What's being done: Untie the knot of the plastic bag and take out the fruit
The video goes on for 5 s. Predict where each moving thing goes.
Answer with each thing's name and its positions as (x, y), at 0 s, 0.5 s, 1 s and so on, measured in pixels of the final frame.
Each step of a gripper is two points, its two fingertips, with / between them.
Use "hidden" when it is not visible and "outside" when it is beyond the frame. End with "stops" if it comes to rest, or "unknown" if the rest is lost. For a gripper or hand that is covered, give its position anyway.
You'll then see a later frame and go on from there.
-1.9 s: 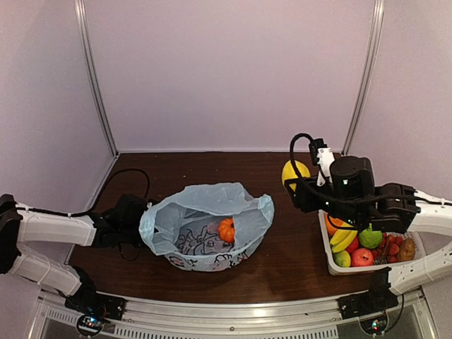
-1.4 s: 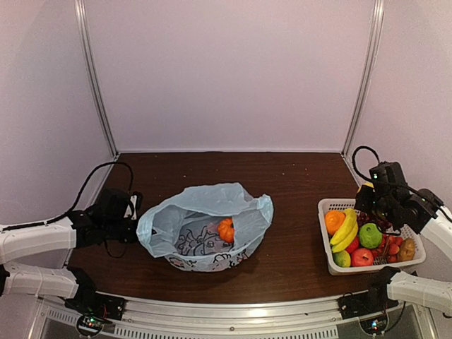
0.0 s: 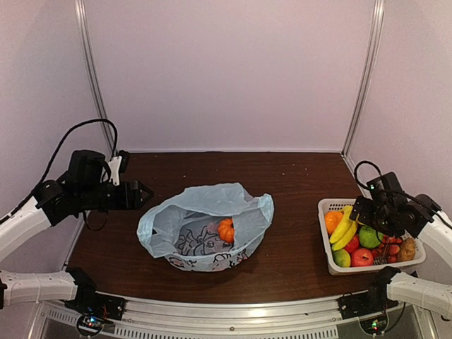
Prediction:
light blue plastic bag: (206, 227) (206, 227) (206, 227) (207, 226) (208, 224) (208, 222) (214, 230) (217, 236) stops
robot's left gripper: (135, 195)/(153, 194) (153, 174)/(171, 176) (165, 195)/(184, 200) (170, 205)/(181, 207) (174, 208)/(174, 208) (178, 203)/(178, 203) (168, 213)/(183, 216) (170, 202)/(194, 205) (181, 209)/(197, 210) (181, 216)/(190, 216) (178, 199)/(200, 198)
robot's right gripper: (354, 209)/(380, 221) (332, 188)/(354, 195) (271, 222)/(289, 214) (258, 214)/(273, 209) (261, 202)/(261, 202) (262, 158)/(262, 158) (263, 180)/(278, 179) (271, 195)/(287, 190) (240, 220)/(255, 212) (233, 229)/(246, 221) (216, 258)/(229, 248)

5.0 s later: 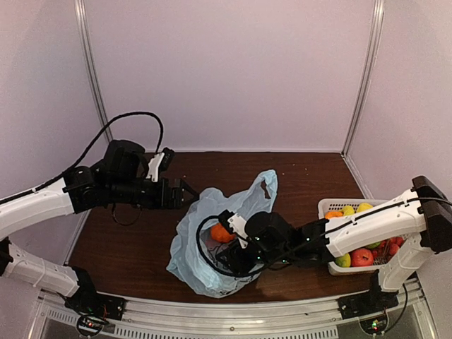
light blue plastic bag: (219, 239) (219, 239) (219, 239) (218, 240) (217, 240) (217, 236) (220, 234) (212, 227) (207, 223) stops
small orange pumpkin: (223, 233) (223, 233) (222, 233) (222, 232) hidden hidden hidden (239, 211) (285, 199) (326, 196) (340, 208)
robot's left gripper: (177, 199)/(199, 198) (191, 217)/(204, 218) (191, 219)/(191, 219) (191, 218)/(191, 218) (191, 218)/(191, 218) (191, 219)/(191, 219) (191, 219)/(191, 219) (186, 209)/(186, 209) (175, 202)/(175, 202) (172, 202)/(172, 202) (170, 204)/(170, 204)
robot's right gripper: (217, 258)/(229, 248) (221, 253)/(234, 244) (217, 235)/(231, 229) (210, 234)/(228, 229) (214, 225)/(238, 220) (213, 220)/(232, 214) (215, 219)/(234, 212) (229, 221)/(246, 212) (270, 197)/(288, 194) (326, 193)/(346, 197) (332, 202)/(352, 207)

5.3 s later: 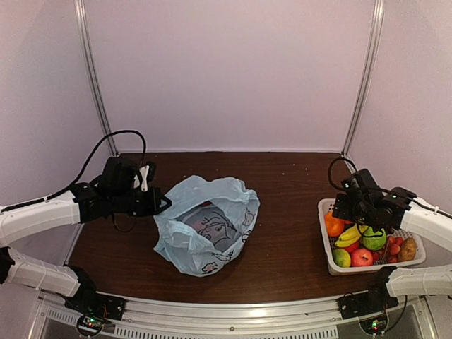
light blue plastic bag: (206, 224) (206, 224) (208, 225) (210, 225) (210, 226) (211, 231) (210, 238) (208, 243) (218, 246) (221, 246) (222, 246)
red tomato: (206, 198) (206, 198) (206, 199) (206, 200) (206, 200) (208, 205) (209, 212) (208, 219) (208, 218) (211, 218) hidden
robot's left gripper: (170, 203)/(170, 203) (171, 203)/(171, 203) (176, 204)/(176, 204) (181, 201)/(181, 201) (180, 202)/(180, 202) (186, 208)/(186, 208) (185, 206)/(185, 206) (188, 215)/(188, 215) (178, 214)/(190, 215) (165, 199)/(186, 195) (175, 203)/(196, 198)
robot's right gripper: (337, 205)/(360, 211) (339, 203)/(367, 210) (332, 186)/(353, 190) (288, 206)/(301, 201) (241, 227)/(253, 221) (219, 233)/(231, 226) (220, 261)/(230, 253) (203, 245)/(214, 237) (211, 246)/(225, 237) (211, 245)/(225, 237) (214, 242)/(229, 234)

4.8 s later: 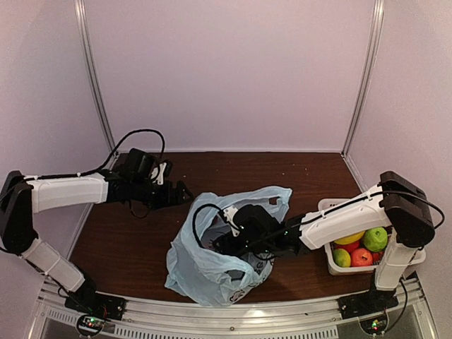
light blue plastic bag: (222, 246) (222, 246) (222, 245) (230, 247) (230, 247) (226, 249) (222, 249) (219, 248) (219, 248) (230, 250) (242, 251)
red tomato: hidden hidden (210, 222) hidden hidden (216, 232) (212, 232) hidden hidden hidden hidden
robot's left gripper: (172, 203)/(193, 198) (180, 208)/(200, 203) (194, 219)/(194, 218) (193, 224)/(193, 224) (189, 209)/(207, 205) (203, 217)/(215, 214) (209, 216)/(211, 215) (209, 216)/(209, 216) (209, 218)/(209, 218) (210, 211)/(210, 211) (180, 198)/(180, 198)
robot's right gripper: (214, 244)/(228, 236) (214, 241)/(230, 234) (216, 239)/(231, 231) (227, 237)/(243, 230) (224, 236)/(241, 229) (213, 229)/(233, 222) (210, 229)/(233, 222) (198, 230)/(220, 222) (195, 231)/(211, 224) (211, 225)/(228, 218) (245, 224)/(261, 217)

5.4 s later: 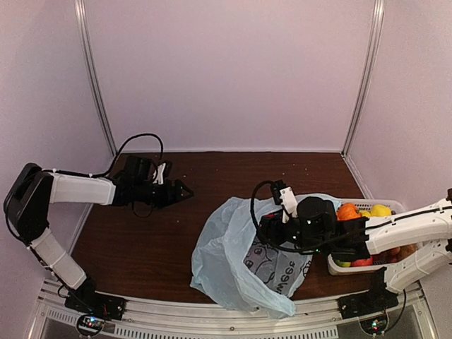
light blue plastic bag: (252, 253) (248, 254) (247, 255) (246, 255) (246, 255) (244, 254) (239, 252) (238, 253) (236, 254) (228, 251) (225, 252)
red tomato: (273, 222) (254, 232) (249, 235) (248, 237) (251, 239) (253, 246) (249, 260) (244, 269) (243, 274) (246, 268) (238, 266)
robot's left gripper: (179, 200)/(194, 194) (199, 202)/(215, 205) (211, 214)/(232, 221) (205, 219)/(223, 226) (221, 233)/(227, 234) (206, 226)/(206, 226) (207, 227)/(207, 227) (207, 227)/(207, 227) (204, 224)/(204, 224) (194, 222)/(194, 222) (188, 227)/(188, 227)
robot's right gripper: (249, 221)/(266, 215) (241, 234)/(258, 228) (238, 234)/(255, 230) (239, 230)/(255, 228) (239, 233)/(255, 230) (247, 247)/(263, 240) (241, 244)/(264, 234) (229, 262)/(251, 250) (226, 261)/(239, 255) (236, 237)/(246, 233) (226, 268)/(247, 253)

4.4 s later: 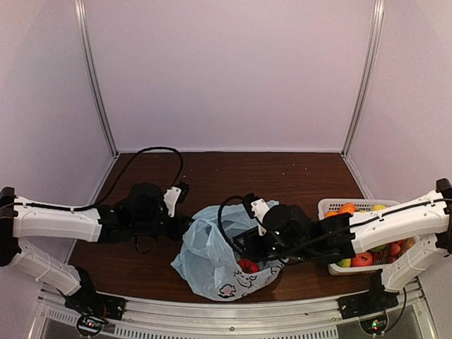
light blue plastic bag: (228, 251) (226, 252) (224, 252) (217, 246) (206, 227) (201, 213) stops
yellow lemon: (380, 215) (380, 215) (380, 215) (380, 215) (380, 215) hidden hidden (386, 225) stops
red tomato: (247, 268) (239, 266) (236, 265) (239, 249) (274, 213) (323, 201) (338, 211) stops
robot's left gripper: (195, 223)/(195, 223) (188, 228)/(188, 228) (187, 226)/(187, 226) (187, 225)/(187, 225) (166, 206)/(166, 206) (158, 206)/(158, 206) (145, 206)/(162, 204) (136, 209)/(160, 206) (121, 190)/(145, 187) (86, 182)/(110, 177) (74, 175)/(99, 171)
robot's right gripper: (234, 240)/(244, 236) (227, 260)/(248, 247) (228, 277)/(249, 262) (229, 267)/(246, 255) (250, 213)/(270, 205) (329, 203)/(348, 206) (329, 207)/(351, 210) (327, 207)/(355, 210) (329, 190)/(356, 193) (361, 168)/(386, 175) (366, 162)/(391, 169)

